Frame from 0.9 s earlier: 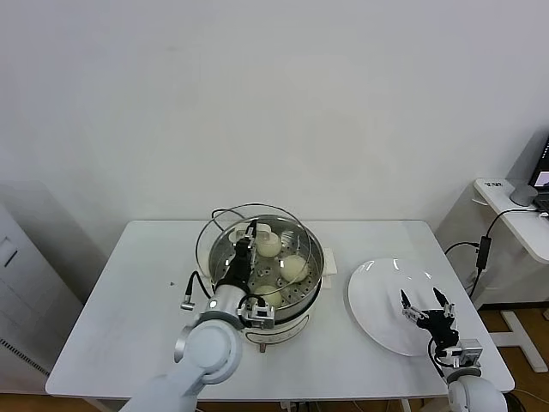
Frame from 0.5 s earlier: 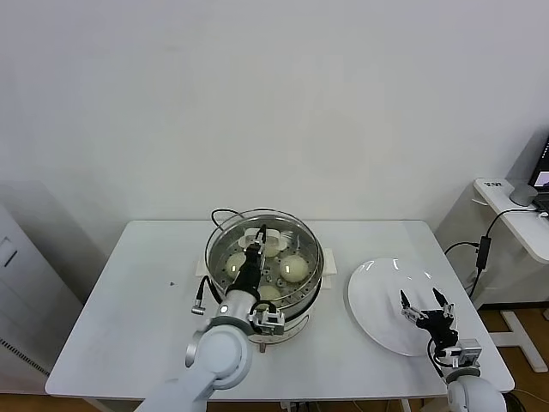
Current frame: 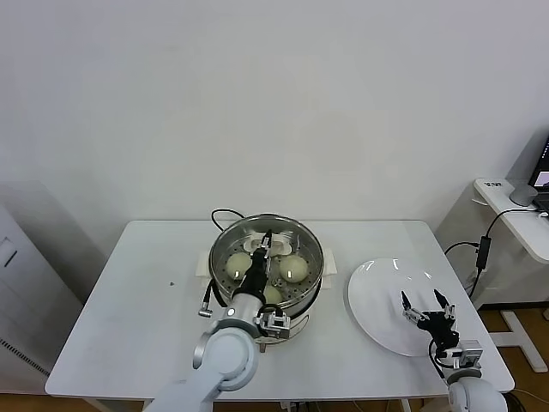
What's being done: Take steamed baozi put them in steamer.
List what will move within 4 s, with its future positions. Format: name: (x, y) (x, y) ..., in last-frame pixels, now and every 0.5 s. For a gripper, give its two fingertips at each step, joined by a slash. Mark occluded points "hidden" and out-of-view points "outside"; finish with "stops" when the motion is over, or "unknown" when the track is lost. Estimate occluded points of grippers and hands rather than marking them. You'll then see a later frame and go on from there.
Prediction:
robot's left gripper: (268, 231)/(268, 232) (266, 234)/(266, 235) (257, 233)/(258, 241) (256, 229)/(272, 258) (176, 214)/(213, 228) (129, 250)/(164, 254) (125, 273)/(159, 274) (130, 284)/(163, 284) (135, 287)/(167, 287)
robot's right gripper: (438, 292)/(407, 292) (438, 293)/(407, 293) (437, 294)/(406, 294) (433, 288)/(403, 289) (435, 281)/(405, 282) (437, 280)/(405, 280) (435, 286)/(404, 286) stops

